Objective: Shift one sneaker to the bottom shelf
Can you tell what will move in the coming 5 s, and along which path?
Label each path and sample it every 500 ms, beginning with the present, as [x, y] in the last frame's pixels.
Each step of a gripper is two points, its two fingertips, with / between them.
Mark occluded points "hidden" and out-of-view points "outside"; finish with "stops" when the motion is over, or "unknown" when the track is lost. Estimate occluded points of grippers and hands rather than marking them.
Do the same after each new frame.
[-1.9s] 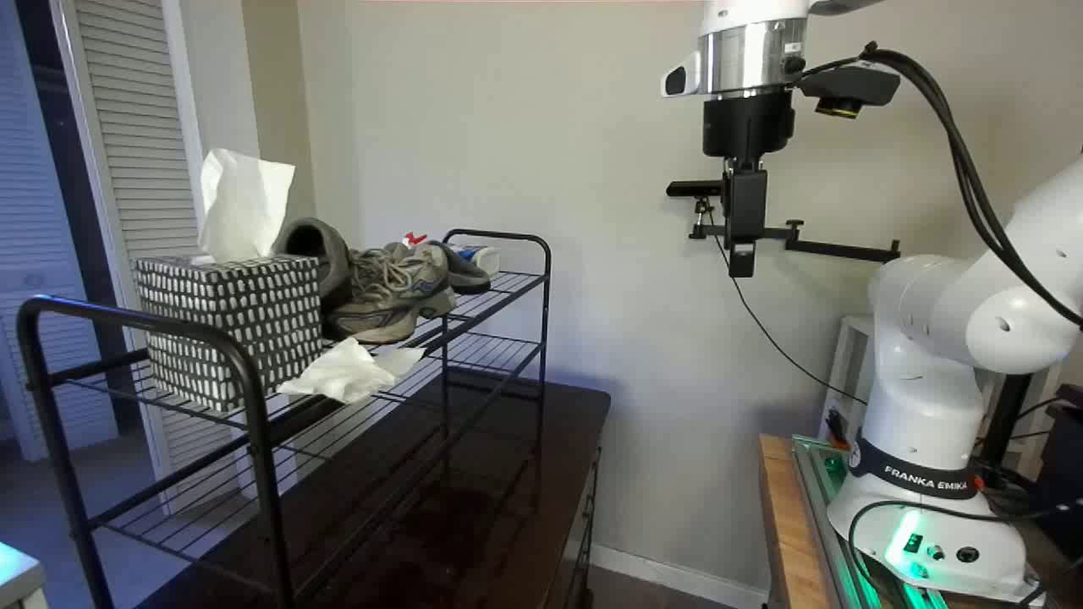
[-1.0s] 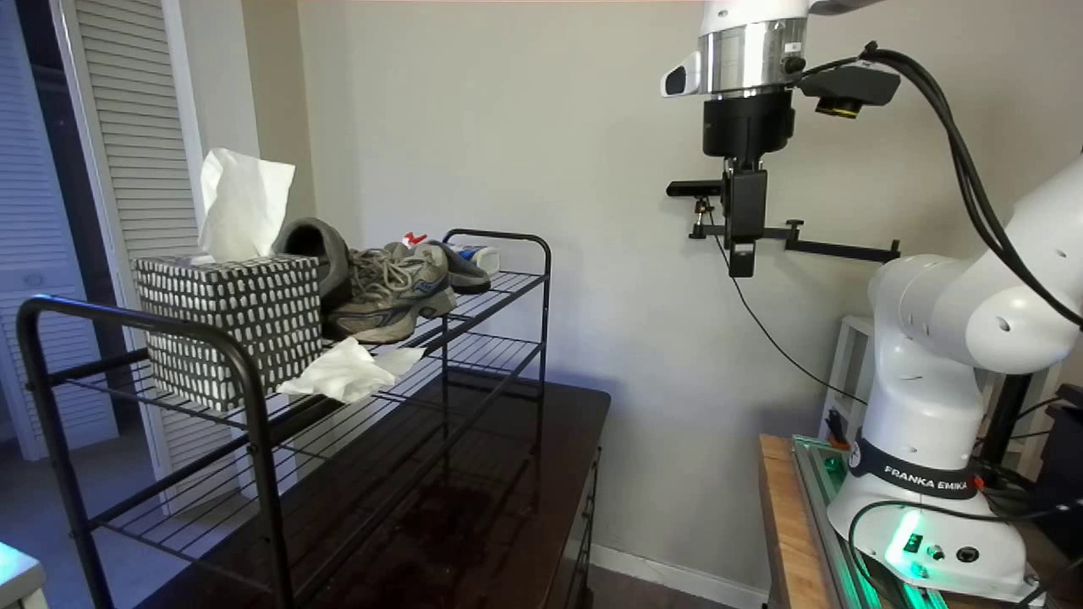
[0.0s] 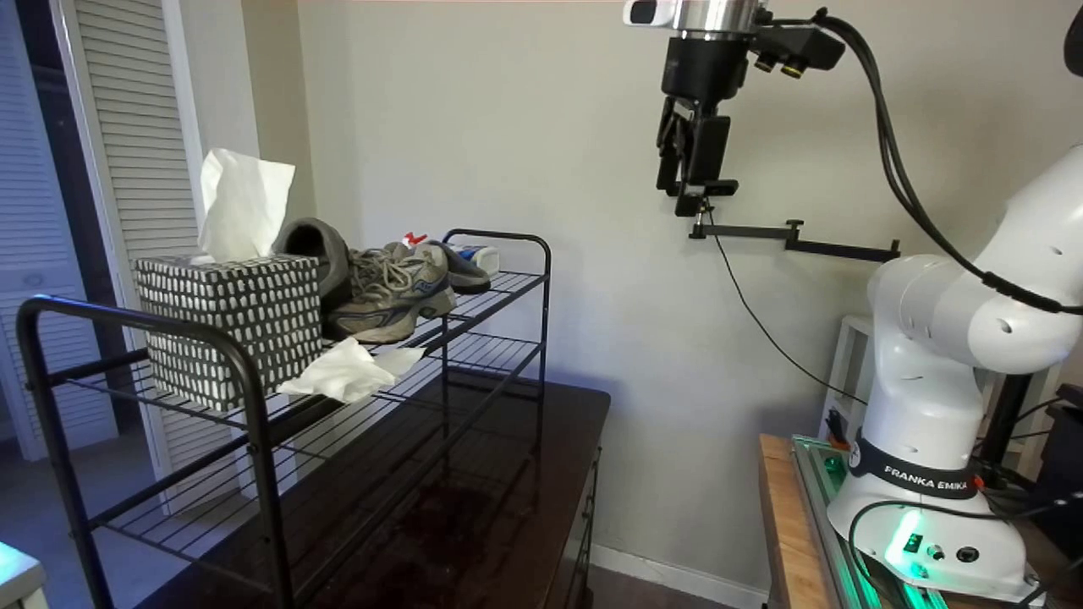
gripper: [664, 188]/[681, 213] [593, 153]/[626, 169] [509, 156]/[553, 174] [479, 162]/[525, 180] [472, 176]/[528, 191] [463, 215]/[517, 223] [441, 230]/[492, 239] [428, 222]/[475, 233] [426, 239]/[471, 247] [421, 251]/[467, 258] [423, 266]/[465, 271]

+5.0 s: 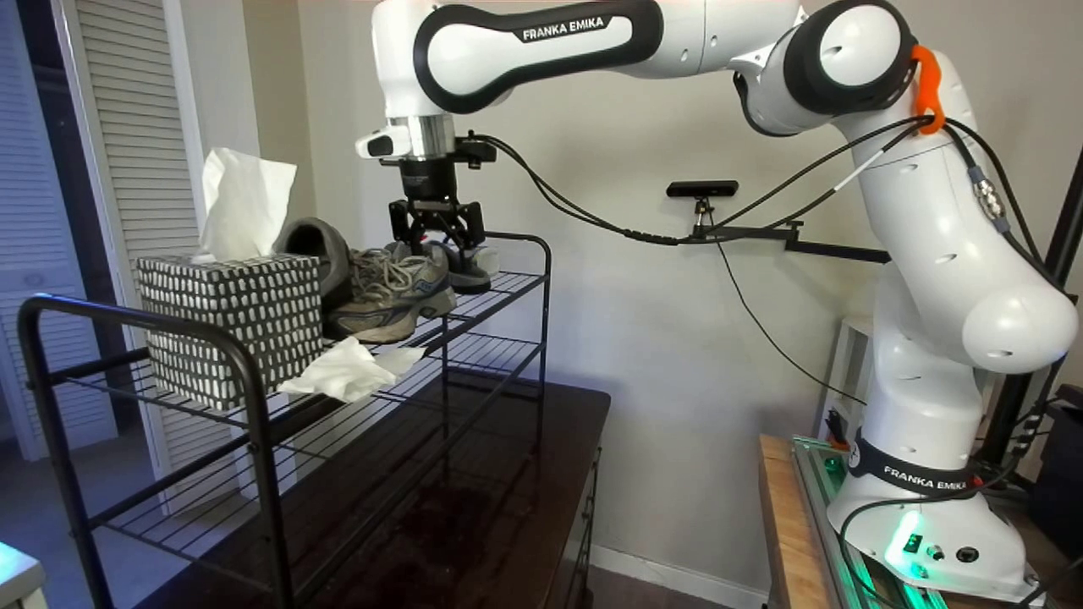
gray and blue sneaker: [391, 299] [393, 299] [396, 299] [412, 291] [493, 266] [568, 274] [605, 303] [618, 319] [607, 320] [599, 320] [589, 320]
gripper: [423, 266]/[465, 271] [428, 282]/[457, 286] [436, 283]/[443, 284] [451, 270]/[456, 270] [525, 236]/[530, 236] [600, 247]/[604, 248] [643, 286]/[645, 287] [640, 310]/[640, 311] [619, 311]/[618, 312] [613, 312]/[610, 314] [598, 313]/[595, 316]

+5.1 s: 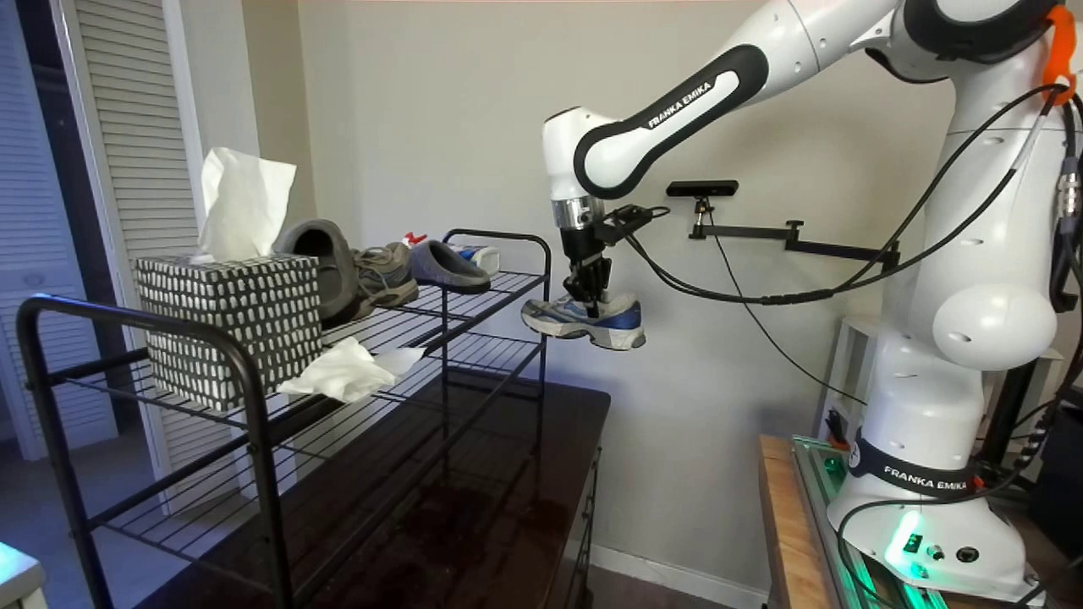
gray and blue sneaker: [587, 320] [570, 320] [561, 321] [559, 328] [549, 344] [542, 344] [534, 341] [523, 339] [512, 337] [515, 345] [516, 348]
gripper: [597, 314]/[594, 316] [577, 314]/[574, 316] [569, 315]/[566, 317] [569, 322]/[566, 324] [560, 345]/[557, 347] [548, 338]/[546, 340] [545, 337]/[542, 339] [531, 327]/[529, 330] [524, 335]/[522, 337] [525, 335]/[520, 339] [529, 325]/[516, 337]

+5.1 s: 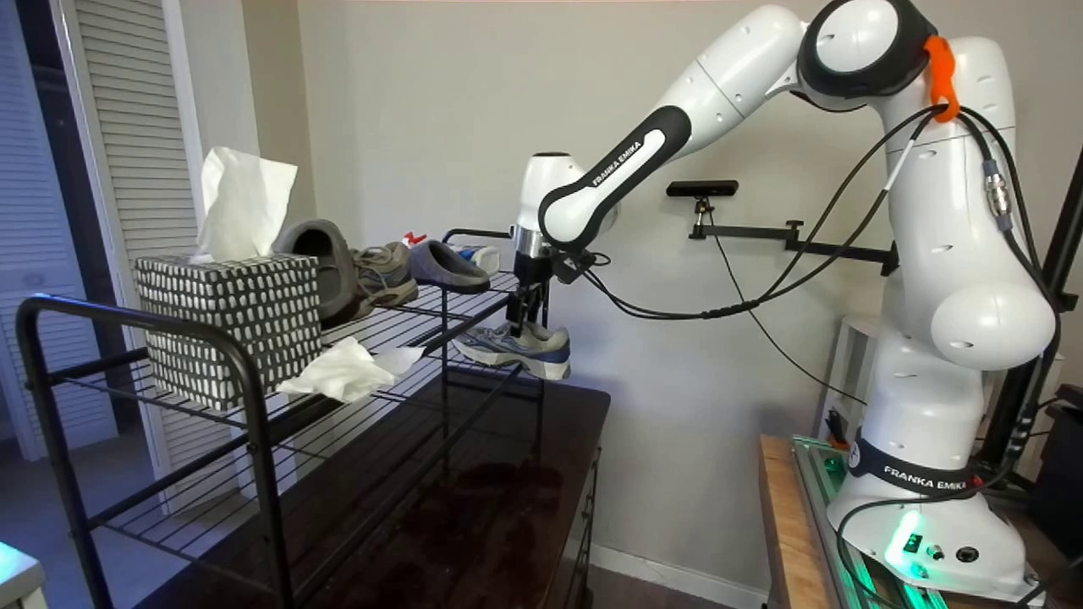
gripper: [530, 322]/[516, 336] [541, 310]/[525, 326] [593, 304]/[587, 325] [599, 323]/[603, 343] [594, 341]/[593, 358] [598, 352]/[598, 368] [598, 352]/[598, 368] [592, 355]/[589, 369] [582, 350]/[576, 364] [567, 349]/[560, 365] [560, 348]/[553, 362]

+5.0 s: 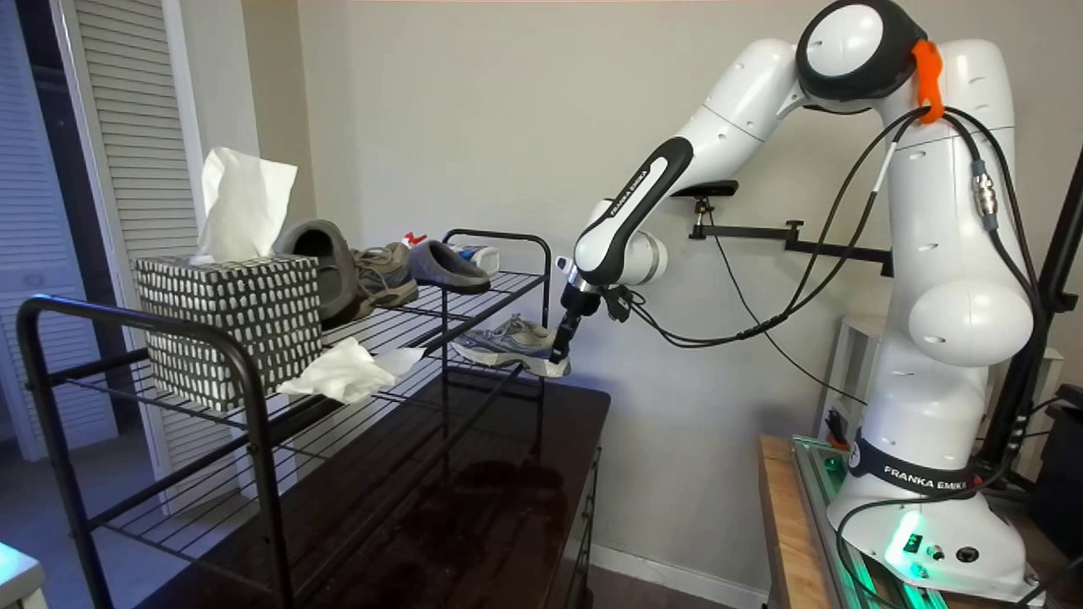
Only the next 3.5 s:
gray and blue sneaker: [516, 348] [511, 347] [506, 346] [499, 344] [489, 341] [479, 340] stops
gripper: [560, 348]/[553, 362] [560, 350]/[553, 362] [556, 345]/[549, 357] [543, 337]/[534, 348] [527, 327]/[514, 334] [529, 332]/[517, 341] stops

